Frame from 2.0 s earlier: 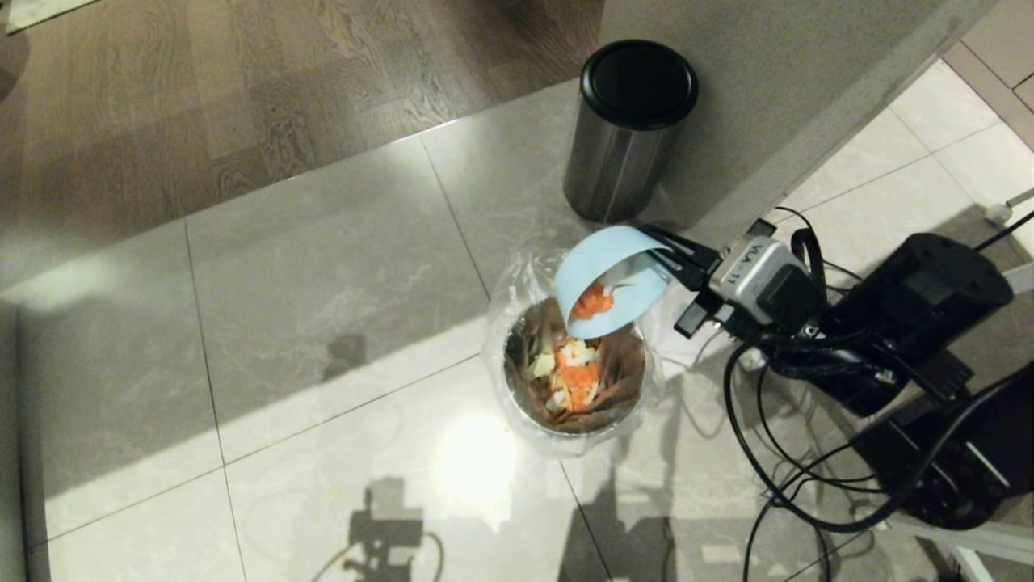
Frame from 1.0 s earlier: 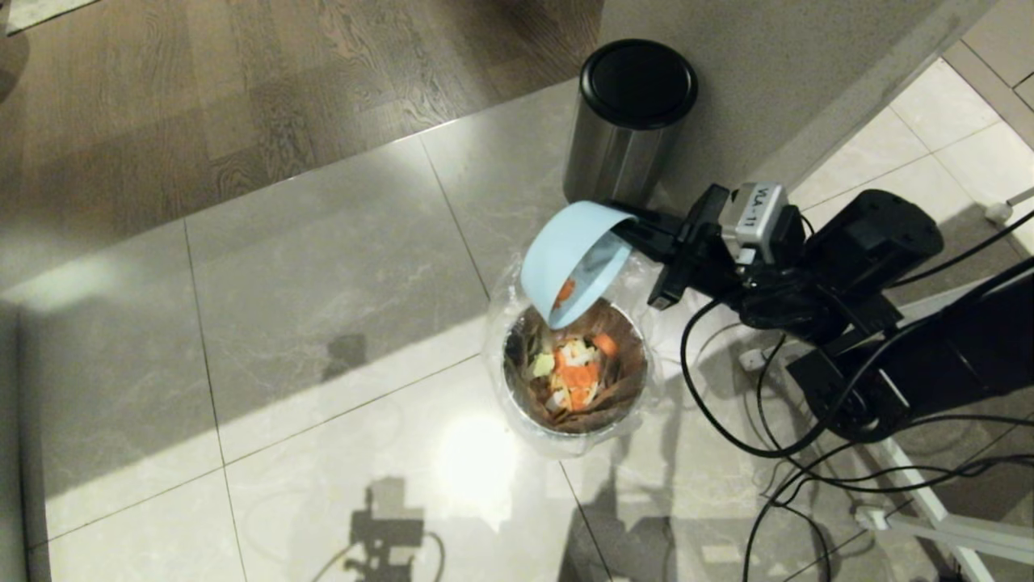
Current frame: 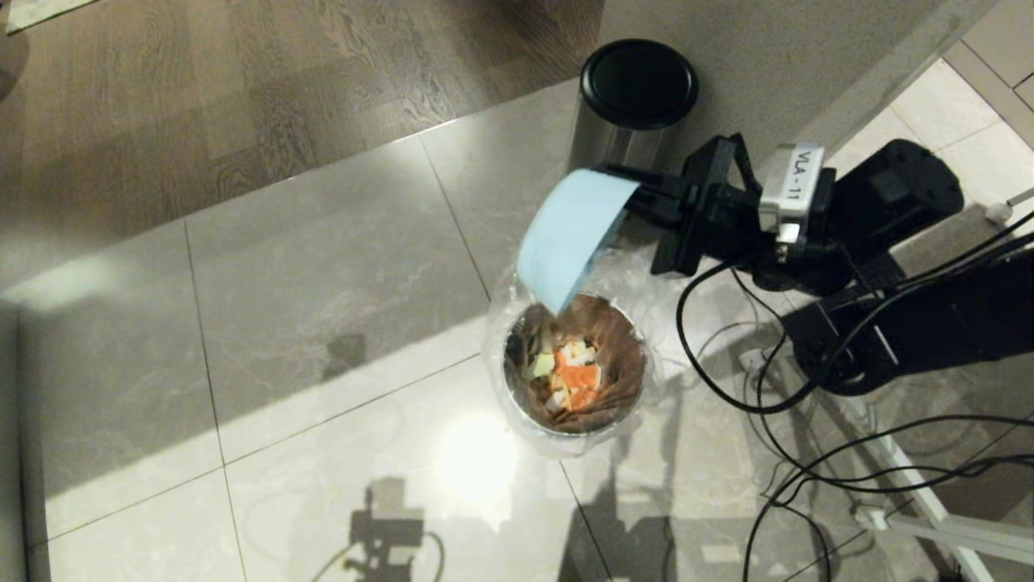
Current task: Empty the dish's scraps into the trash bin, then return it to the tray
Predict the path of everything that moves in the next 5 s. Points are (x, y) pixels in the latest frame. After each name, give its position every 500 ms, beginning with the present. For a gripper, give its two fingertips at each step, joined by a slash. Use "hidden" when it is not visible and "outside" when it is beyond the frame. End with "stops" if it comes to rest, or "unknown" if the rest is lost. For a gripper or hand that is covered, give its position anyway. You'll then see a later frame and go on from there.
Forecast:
light blue bowl: (574, 239) (570, 203) (552, 192) (531, 188) (540, 168) (543, 165) (544, 171) (562, 217) (607, 296) (695, 398) (806, 495)
orange food scraps: (567, 325) (571, 326) (565, 315) (556, 300) (557, 291) (577, 368) stops
robot's right gripper: (595, 174)/(596, 169) (593, 131)/(596, 126) (565, 109)/(567, 104) (556, 113)/(558, 108) (567, 85)/(569, 79) (572, 78)/(574, 71) (575, 92)/(577, 88) (582, 184)/(585, 182) (643, 280)/(646, 280) (717, 390)/(720, 389) (867, 493)/(871, 493)

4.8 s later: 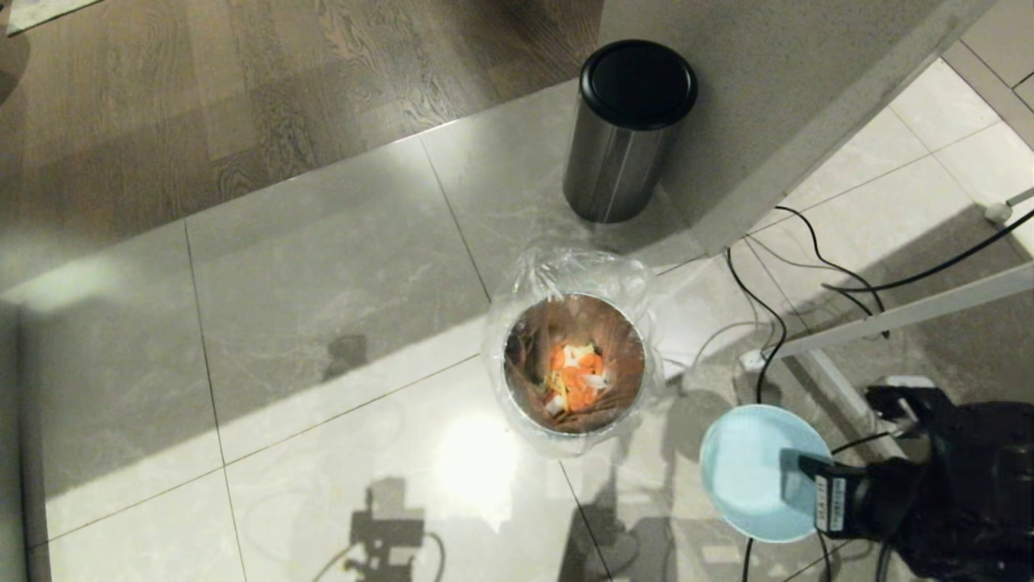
light blue bowl: (767, 472) (864, 528) (951, 577) (974, 579) (997, 580) (1015, 580) stops
orange food scraps: (578, 373) (578, 373) (578, 373) (578, 373) (578, 373) (578, 373) (578, 373) (578, 373) (578, 376) (575, 388) (573, 402)
robot's right gripper: (803, 464)/(807, 464) (937, 526)/(941, 527) outside outside outside stops

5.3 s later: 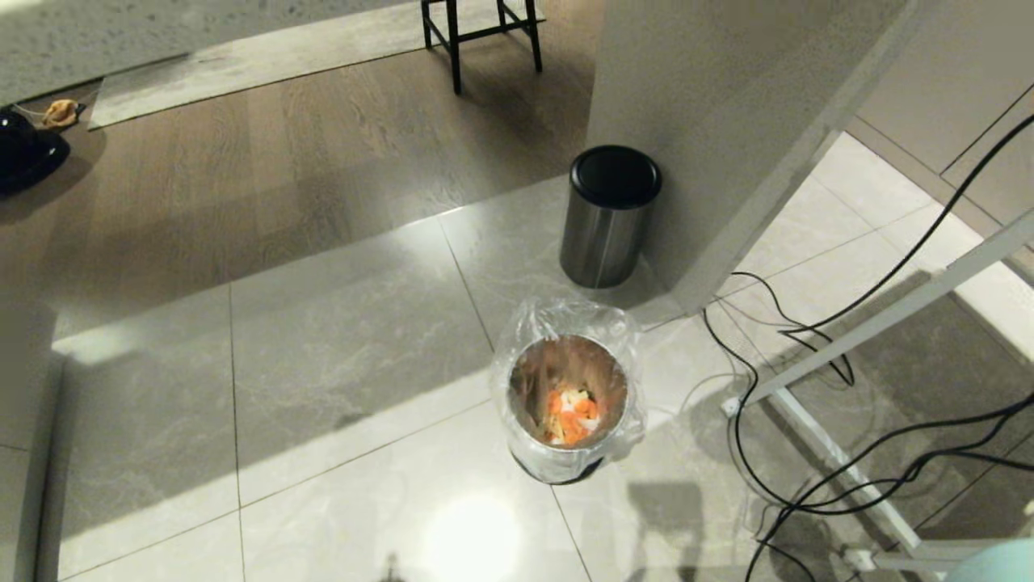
orange food scraps: (572, 414) (570, 433) (569, 451) (569, 457) (568, 463) (567, 467) (567, 469) (567, 469) (567, 469) (596, 474) (676, 497)

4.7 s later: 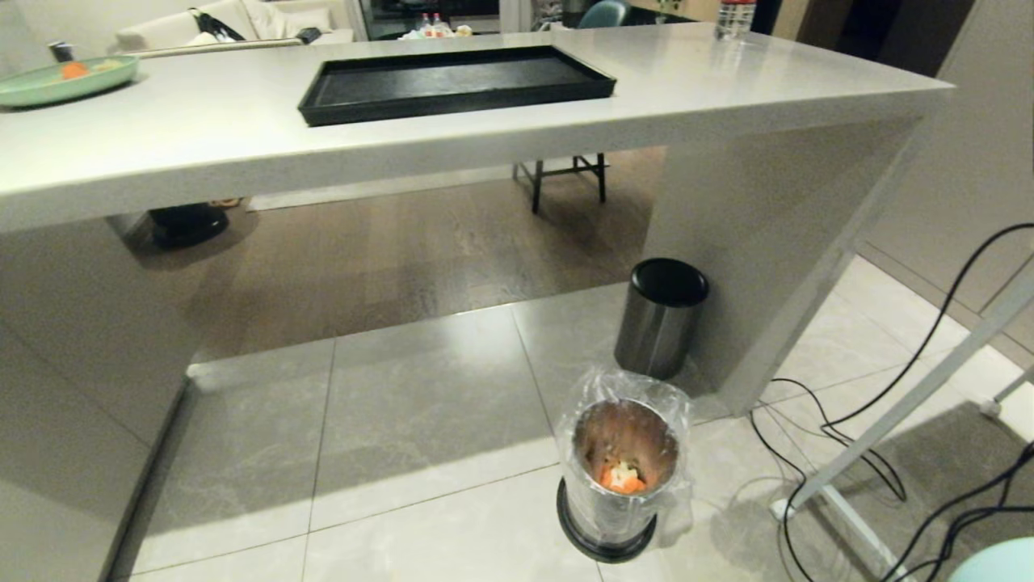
orange food scraps: (622, 477) (724, 514) (758, 529) (758, 530) (767, 551) hidden hidden hidden hidden hidden hidden

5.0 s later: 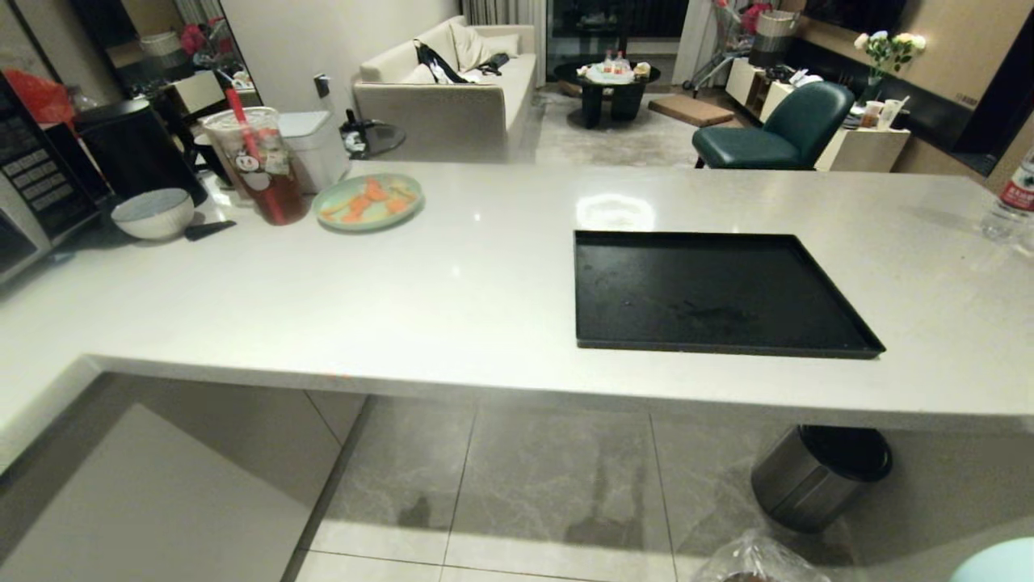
light blue bowl: (1018, 580) (1018, 580) (1018, 580) (1018, 580) (1018, 580) (1018, 580) (1018, 580) (1021, 580) (1015, 530) (878, 413) (741, 378)
robot's right gripper: outside outside outside outside outside outside outside outside outside (921, 420)/(925, 421) (708, 374)/(710, 375)

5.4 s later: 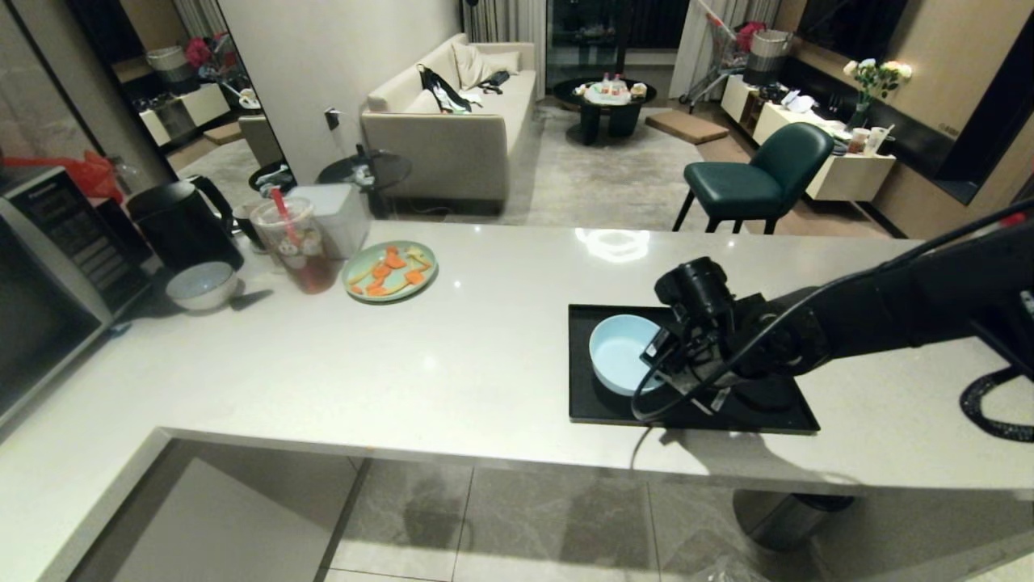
light blue bowl: (632, 354) (660, 356) (664, 361) stops
robot's right gripper: (661, 375)/(663, 376) (688, 376)/(690, 378) (692, 383)/(694, 385) (692, 388)/(695, 390) (679, 373)/(708, 397) (673, 355)/(725, 388) (683, 376)/(758, 386) (727, 399)/(753, 400) (836, 402)/(838, 402) (1016, 474)/(1019, 474) outside

